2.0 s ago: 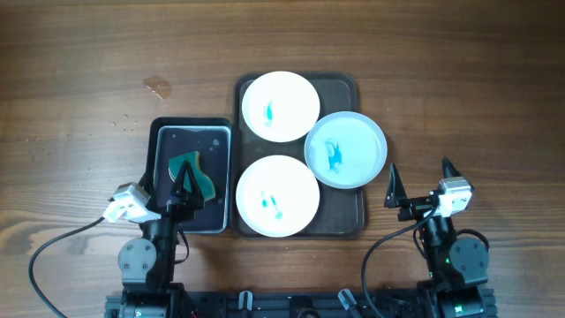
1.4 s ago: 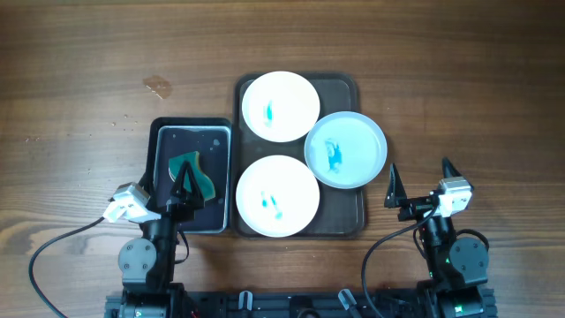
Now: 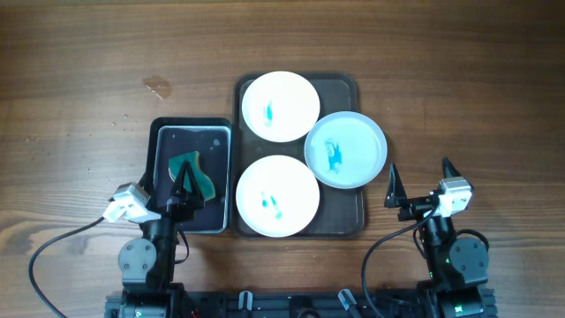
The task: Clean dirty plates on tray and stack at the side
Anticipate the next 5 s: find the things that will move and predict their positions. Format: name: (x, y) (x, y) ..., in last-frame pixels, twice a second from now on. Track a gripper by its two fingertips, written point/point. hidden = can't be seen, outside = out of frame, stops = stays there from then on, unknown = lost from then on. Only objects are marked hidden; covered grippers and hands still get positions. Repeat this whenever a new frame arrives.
robot's left gripper: (150, 173)/(185, 162) (150, 173)/(185, 162) (150, 173)/(185, 162) (150, 173)/(185, 162) (150, 172)/(185, 162) (160, 166)/(195, 163) (139, 149)/(185, 134) (156, 166)/(199, 145) (185, 179)/(197, 172) (183, 171)/(203, 161) (184, 164)/(185, 164)
robot's right gripper: (394, 164)/(442, 159) (394, 164)/(442, 159) (394, 164)/(442, 159) (394, 164)/(442, 159) (394, 164)/(442, 159) (386, 168)/(433, 158) (395, 167)/(444, 154) (359, 137)/(387, 135) (334, 187)/(354, 187) (334, 186)/(354, 186) (333, 182)/(354, 183)

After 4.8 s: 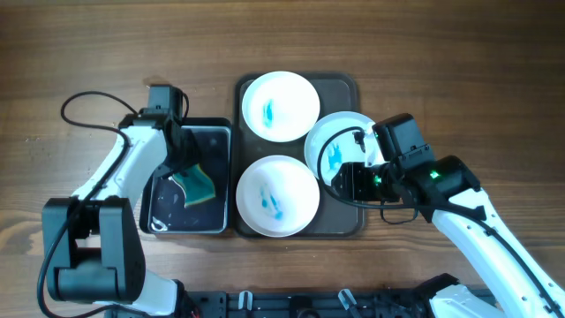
green and yellow sponge: (193, 183) (195, 178) (199, 183) (201, 185) (202, 184) (203, 183) (203, 175) (216, 170) (256, 177) (258, 181) (259, 184)
white plate: (277, 196) (277, 196) (277, 196) (277, 196) (277, 196) (277, 196) (277, 196) (279, 192) (286, 180) stops
light blue plate: (345, 150) (345, 150) (345, 150) (345, 150) (345, 150) (345, 150) (346, 149) (348, 145) (355, 136) stops
robot's left gripper: (176, 166)/(193, 158) (178, 157)/(195, 150) (194, 190)/(206, 184) (188, 177)/(206, 168) (192, 176)/(197, 174) (185, 176)/(204, 167) (196, 183)/(196, 183) (196, 158)/(196, 158) (264, 164)/(264, 164) (246, 170)/(265, 169) (261, 174)/(261, 174)
robot's right gripper: (333, 183)/(354, 183) (334, 182)/(354, 183) (333, 181)/(355, 182) (333, 181)/(356, 182) (329, 188)/(352, 189) (320, 197)/(342, 197) (321, 196)/(342, 196) (315, 189)/(316, 189) (324, 179)/(325, 179) stops

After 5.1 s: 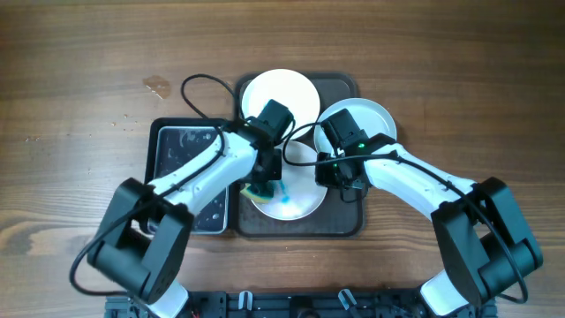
green and yellow sponge: (260, 185) (282, 180) (272, 184) (292, 167) (309, 181) (292, 176) (292, 174) (289, 179) (269, 176) (301, 167) (304, 172)
white plate: (288, 180) (288, 181) (288, 181) (298, 168) (298, 170) (295, 169) (293, 169) stops
white plate: (281, 105) (281, 106) (281, 106) (281, 94) stops
light blue plate: (356, 135) (356, 134) (356, 134) (365, 123) stops
robot's left gripper: (260, 174)/(261, 174) (283, 166)/(283, 166) (267, 180)/(267, 180) (295, 162)/(295, 162) (310, 178)/(310, 178) (267, 175)/(267, 175) (302, 167)/(302, 167) (295, 172)/(295, 172) (260, 164)/(260, 164) (303, 162)/(304, 162) (312, 170)/(312, 170)

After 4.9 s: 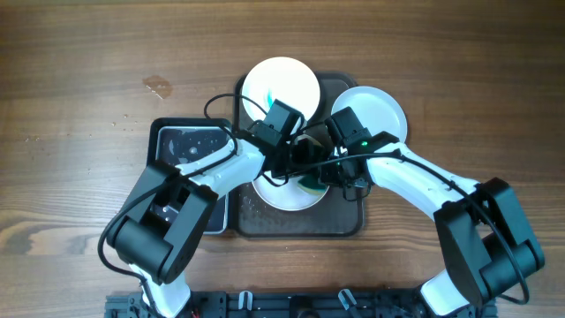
green and yellow sponge: (313, 172) (272, 171) (232, 169) (198, 172) (188, 182) (178, 184) stops
white plate: (290, 171) (289, 174) (288, 176) (287, 178) (286, 172) (277, 159) (239, 142) (202, 125) (208, 119) (207, 119) (200, 124)
robot's left gripper: (317, 168)/(317, 168) (276, 175)/(276, 175) (250, 159)/(250, 159) (185, 160)/(185, 160) (176, 166)/(197, 153) (102, 163)/(130, 129) (74, 183)/(100, 139) stops
robot's right gripper: (329, 178)/(329, 178) (327, 178)/(327, 178) (327, 178)/(327, 178) (323, 174)/(327, 173) (337, 175)/(338, 175) (317, 138)/(318, 138) (254, 122)/(254, 122) (241, 113)/(242, 113) (237, 110)/(237, 110) (231, 111)/(232, 111) (220, 115)/(220, 114)

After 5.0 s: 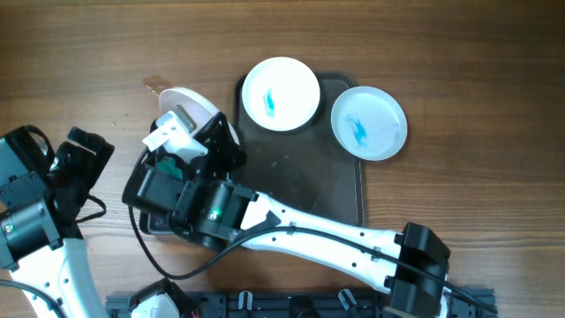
white plate: (200, 124) (199, 125) (199, 125) (230, 109) (297, 117) (372, 132) (447, 146) (450, 146) stops
light blue plate: (369, 124) (369, 124) (369, 124) (369, 124) (369, 124) (369, 124) (369, 124) (368, 129) (366, 137) (360, 150) (349, 161)
robot's right gripper: (220, 115)/(220, 114) (217, 115)/(217, 115) (217, 115)/(217, 115) (253, 106)/(253, 106) (468, 72)/(468, 73) (492, 161)/(492, 161) (455, 151)/(466, 166) (381, 140)/(398, 148) (384, 157)/(393, 162) (387, 165)/(400, 173) (387, 181)/(387, 181)

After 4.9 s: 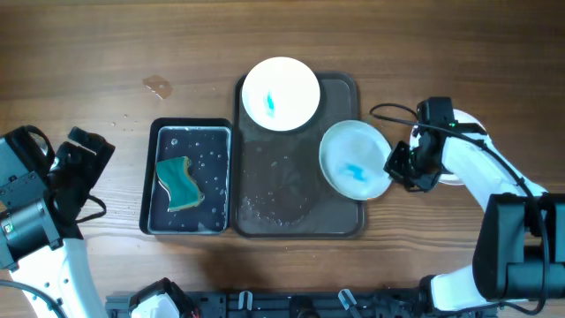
green and yellow sponge: (178, 184) (178, 184) (178, 184) (178, 184) (178, 184) (178, 184) (178, 184) (185, 192) (185, 188) (196, 188) (198, 191)
light blue plate: (356, 160) (323, 168) (298, 174) (296, 173) (301, 169) (308, 166) (302, 164) stops
robot's left gripper: (75, 183)/(101, 139) (75, 183)/(101, 139) (75, 183)/(101, 139) (75, 183)/(101, 139) (79, 181)/(104, 138) (128, 177)/(158, 143) (150, 181)/(177, 163) (187, 192)/(187, 192) (173, 176)/(189, 168) (188, 172)/(205, 165) (194, 190)/(207, 184)
robot's right gripper: (391, 179)/(391, 179) (342, 189)/(342, 189) (331, 145)/(345, 140) (317, 147)/(327, 140) (338, 146)/(338, 146) (345, 172)/(350, 174) (344, 148)/(360, 147) (343, 151)/(360, 150) (343, 151)/(360, 150) stops

